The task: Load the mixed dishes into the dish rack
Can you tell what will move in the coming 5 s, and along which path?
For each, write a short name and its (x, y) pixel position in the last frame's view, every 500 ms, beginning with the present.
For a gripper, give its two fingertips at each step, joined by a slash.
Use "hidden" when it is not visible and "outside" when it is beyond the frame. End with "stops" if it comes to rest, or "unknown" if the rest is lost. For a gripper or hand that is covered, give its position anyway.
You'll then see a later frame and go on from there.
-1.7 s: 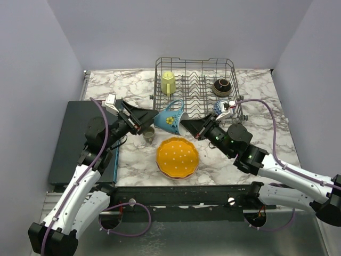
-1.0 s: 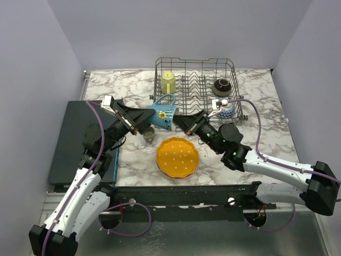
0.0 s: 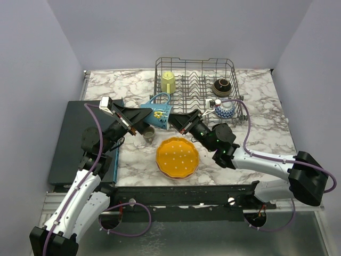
blue flowered mug: (157, 114) (157, 114) (159, 115) (160, 115) (163, 113) (166, 104) (169, 102) (171, 101) (174, 100) (172, 101) (169, 102)
robot's left gripper: (154, 116)/(151, 108) (155, 115)/(152, 108) (155, 115)/(153, 109) (156, 115)/(154, 109) (159, 114)/(159, 107) (160, 104)/(164, 98) (159, 98)/(168, 93) (161, 96)/(172, 93) (164, 96)/(176, 95) (162, 97)/(175, 97) (160, 97)/(173, 98)
robot's right gripper: (165, 115)/(165, 115) (164, 115)/(164, 115) (165, 116)/(166, 116) (171, 119)/(173, 119) (182, 120)/(185, 120) (196, 126)/(199, 125) (204, 130)/(207, 128) (207, 133)/(211, 131) (207, 135)/(212, 132) (207, 136)/(212, 133) (204, 136)/(210, 133)

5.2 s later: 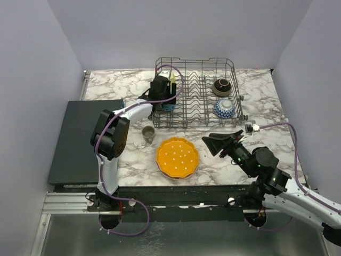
robot's left gripper: (160, 96)/(173, 97) (160, 96)/(173, 97) (160, 96)/(173, 97) (160, 92)/(175, 94) (158, 86)/(175, 87) (153, 86)/(172, 86) (145, 95)/(164, 94) (130, 110)/(150, 110) (121, 125)/(142, 123) (115, 129)/(135, 125) (114, 128)/(134, 125)
robot's right gripper: (203, 136)/(210, 133) (201, 136)/(209, 133) (199, 136)/(207, 133) (199, 136)/(207, 133) (197, 133)/(206, 130) (183, 134)/(194, 132) (168, 134)/(179, 131) (160, 133)/(170, 131) (154, 131)/(163, 129) (151, 131)/(159, 129) (151, 133)/(157, 131)

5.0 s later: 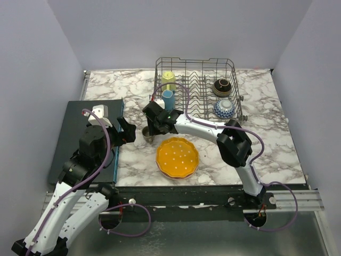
small grey cup: (149, 134) (149, 134) (148, 135) (147, 137) (147, 137) (154, 137) (164, 137) (172, 137) (174, 141) (173, 139) (171, 136)
robot's left gripper: (114, 128)/(134, 125) (114, 128)/(134, 125) (114, 128)/(134, 125) (115, 128)/(135, 125) (116, 128)/(136, 125) (123, 129)/(142, 127) (139, 130)/(154, 131) (153, 131)/(165, 135) (161, 130)/(170, 138) (164, 129)/(171, 139) (164, 129)/(170, 140)
robot's right gripper: (151, 133)/(157, 132) (151, 133)/(156, 132) (154, 134)/(154, 134) (153, 137)/(153, 137) (152, 135)/(152, 135) (159, 137)/(159, 137) (169, 135)/(169, 135) (176, 137)/(176, 137) (175, 140)/(175, 140) (173, 138)/(173, 138) (171, 136)/(171, 136)

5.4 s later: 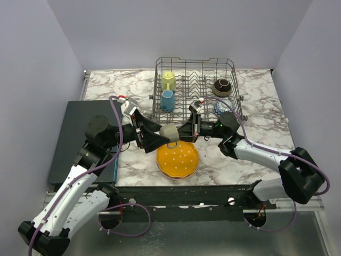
small grey cup: (169, 134) (168, 132) (167, 132) (167, 133) (166, 134) (166, 130) (167, 119) (168, 108) (168, 106) (168, 108) (168, 111)
robot's left gripper: (164, 127)/(170, 139) (163, 127)/(169, 139) (163, 128)/(169, 141) (163, 129)/(168, 140) (162, 130)/(167, 140) (162, 128)/(168, 137) (161, 117)/(170, 120) (160, 110)/(170, 108) (160, 108)/(171, 104) (161, 107)/(173, 103) (161, 111)/(173, 107)
robot's right gripper: (170, 135)/(170, 135) (170, 135)/(170, 135) (168, 134)/(168, 134) (168, 135)/(168, 135) (169, 134)/(169, 137) (181, 133)/(180, 136) (193, 127)/(195, 128) (205, 129)/(208, 131) (208, 133)/(212, 134) stops

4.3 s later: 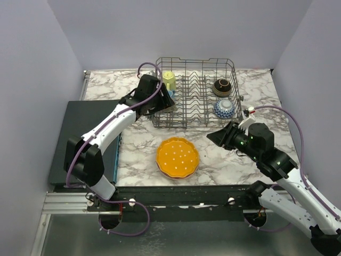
small grey cup: (168, 106) (168, 109) (167, 112) (167, 114) (167, 115) (167, 115) (166, 115) (165, 114) stops
robot's left gripper: (162, 107)/(173, 103) (162, 109)/(173, 105) (161, 113)/(173, 110) (161, 116)/(172, 113) (160, 115)/(171, 113) (159, 114)/(171, 112) (159, 115)/(171, 112) (157, 116)/(174, 113) (158, 115)/(174, 112) (159, 109)/(176, 106) (158, 110)/(176, 108)
robot's right gripper: (208, 134)/(212, 136) (208, 135)/(213, 136) (209, 136)/(213, 138) (208, 137)/(213, 138) (208, 137)/(213, 138) (207, 137)/(212, 139) (207, 137)/(213, 139) (207, 137)/(213, 138) (207, 137)/(213, 139) (211, 131)/(218, 133) (213, 123)/(222, 125)

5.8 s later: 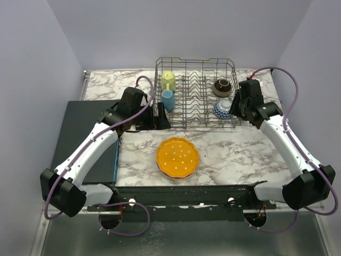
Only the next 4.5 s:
blue flowered mug: (168, 101) (168, 101) (168, 101) (168, 101) (167, 100) (166, 99) (164, 98) (160, 96) (158, 95) (158, 94)
small grey cup: (163, 114) (163, 114) (163, 114) (163, 114) (163, 114) (160, 112) (156, 111) (149, 108) (146, 105) (145, 104)
wire dish rack: (196, 95) (196, 95) (196, 95) (196, 95) (196, 95) (195, 95) (193, 97) (189, 100) (186, 101) (185, 102)
dark brown bowl: (222, 87) (222, 87) (222, 87) (222, 87) (222, 88) (223, 90) (222, 95) (219, 103) (217, 107) (217, 108)
blue and white patterned bowl: (224, 109) (224, 109) (224, 109) (224, 109) (224, 109) (223, 111) (218, 117) (210, 123) (205, 127) (203, 128)
robot's left gripper: (153, 127)/(170, 126) (149, 132)/(165, 134) (146, 134)/(162, 136) (145, 133)/(161, 136) (145, 133)/(161, 136) (144, 133)/(161, 135) (144, 133)/(160, 135) (142, 132)/(159, 134) (143, 140)/(159, 138) (146, 150)/(162, 145)
robot's right gripper: (232, 109)/(239, 111) (239, 108)/(244, 109) (240, 105)/(244, 106) (241, 107)/(245, 108) (240, 108)/(241, 109) (238, 112)/(238, 112) (233, 118)/(233, 118) (222, 127)/(222, 127) (214, 132)/(214, 132) (213, 134)/(213, 134)

